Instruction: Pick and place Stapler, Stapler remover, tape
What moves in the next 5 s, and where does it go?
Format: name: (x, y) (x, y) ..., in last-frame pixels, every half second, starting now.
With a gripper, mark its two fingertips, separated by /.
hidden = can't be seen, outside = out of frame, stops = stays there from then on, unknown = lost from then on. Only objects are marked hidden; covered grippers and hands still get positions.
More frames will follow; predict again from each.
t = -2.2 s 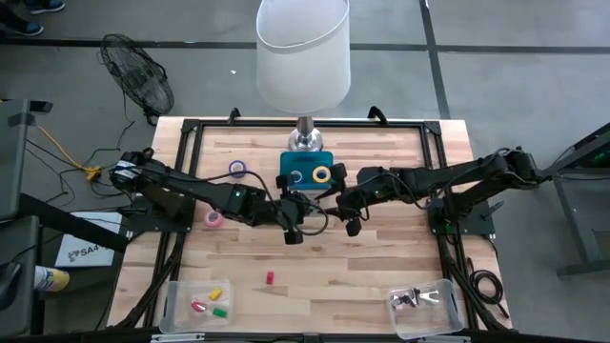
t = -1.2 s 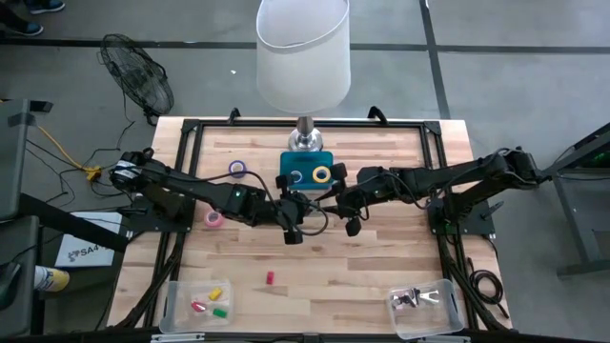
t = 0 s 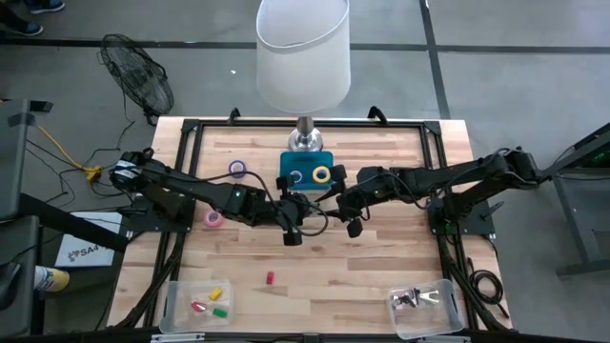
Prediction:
teal staple remover: (317, 209) (317, 209) (317, 209) (326, 205) (346, 216) hidden hidden hidden hidden hidden hidden
robot's left gripper: (311, 204)/(312, 209) (311, 204)/(312, 209) (311, 204)/(312, 209) (310, 197)/(313, 215) (295, 200)/(298, 218) (288, 199)/(288, 218) (275, 200)/(271, 218) (265, 205)/(259, 222) (256, 205)/(252, 219) (253, 202)/(249, 215) (250, 199)/(247, 213)
robot's right gripper: (318, 213)/(315, 203) (317, 214)/(314, 204) (317, 212)/(315, 206) (317, 208)/(316, 202) (344, 211)/(343, 205) (377, 252)/(377, 247) (407, 284)/(409, 280) (424, 305)/(429, 302) (422, 306)/(426, 304) (417, 310)/(428, 304) (417, 316)/(430, 307)

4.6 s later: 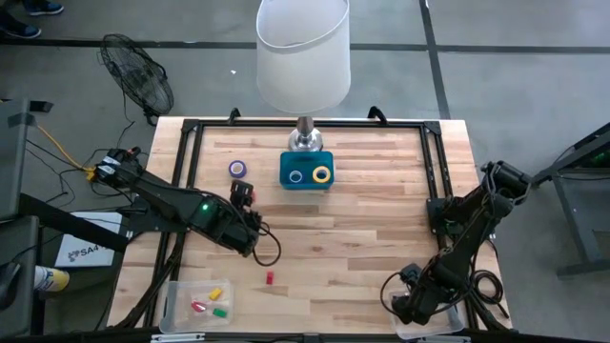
robot's left gripper: (252, 201)/(248, 214) (250, 199)/(246, 213) (239, 192)/(238, 206) (241, 193)/(244, 206) (239, 181)/(247, 190) (244, 187)/(254, 193) (242, 189)/(253, 193) (244, 185)/(255, 189) (241, 186)/(252, 189) (237, 186)/(252, 191) (235, 189)/(252, 193)
robot's right gripper: (418, 314)/(430, 307) (415, 316)/(429, 307) (388, 280)/(400, 272) (365, 225)/(372, 213) (364, 180)/(371, 168) (367, 153)/(375, 142) (369, 139)/(377, 129) (365, 135)/(373, 125) stops

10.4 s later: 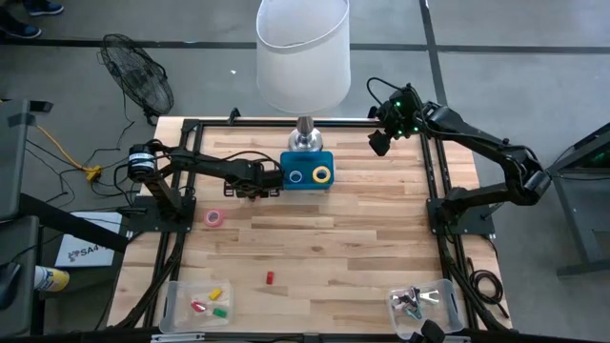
small red stapler: hidden hidden hidden hidden (320, 149) (334, 151) (336, 151) (338, 151) (341, 151) (342, 152) (350, 168)
robot's left gripper: (249, 195)/(258, 195) (252, 196)/(257, 196) (254, 194)/(258, 194) (281, 168)/(284, 169) (320, 138)/(322, 141) (336, 143)/(338, 147) (337, 145)/(339, 149) (338, 147)/(340, 150) (343, 147)/(344, 151) (344, 148)/(346, 155) (345, 153)/(346, 160)
robot's right gripper: (368, 136)/(376, 126) (368, 136)/(376, 126) (367, 137)/(375, 127) (359, 145)/(364, 134) (341, 164)/(341, 151) (329, 160)/(329, 145) (327, 165)/(326, 152) (328, 161)/(327, 153) (332, 157)/(332, 154) (334, 160)/(333, 157) (342, 172)/(342, 169)

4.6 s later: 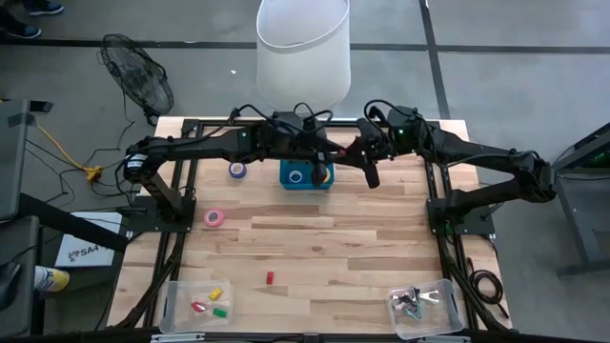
small red stapler: (342, 152) (352, 172) (375, 212) hidden hidden hidden hidden (441, 322) hidden hidden (441, 322)
robot's left gripper: (344, 149)/(346, 156) (345, 156)/(346, 164) (322, 194)/(322, 202) (291, 212)/(291, 220) (278, 220)/(278, 227) (276, 218)/(276, 226) (267, 210)/(268, 217) stops
robot's right gripper: (334, 160)/(334, 158) (346, 177)/(346, 175) (373, 218)/(373, 215) (405, 262)/(407, 260) (433, 310)/(436, 308) (430, 317)/(435, 314) (411, 304)/(422, 295) (402, 267)/(411, 258) (444, 312)/(453, 300) (439, 321)/(453, 314) (442, 323)/(457, 316)

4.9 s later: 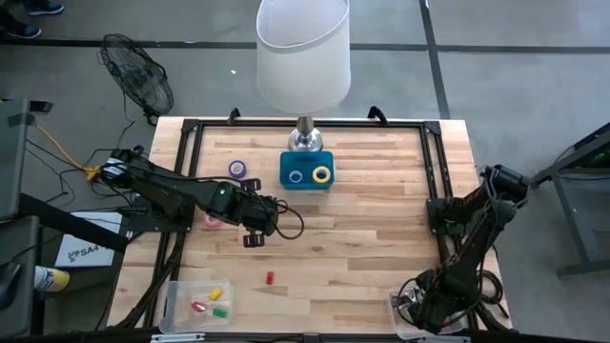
robot's right gripper: (443, 323)/(457, 316) (438, 323)/(454, 315) (433, 327)/(443, 314) (453, 335)/(454, 317) (450, 332)/(447, 314) (444, 318)/(442, 300) (435, 312)/(432, 294) (436, 325)/(429, 307) (438, 320)/(434, 302) (435, 339)/(440, 322) (426, 329)/(435, 315)

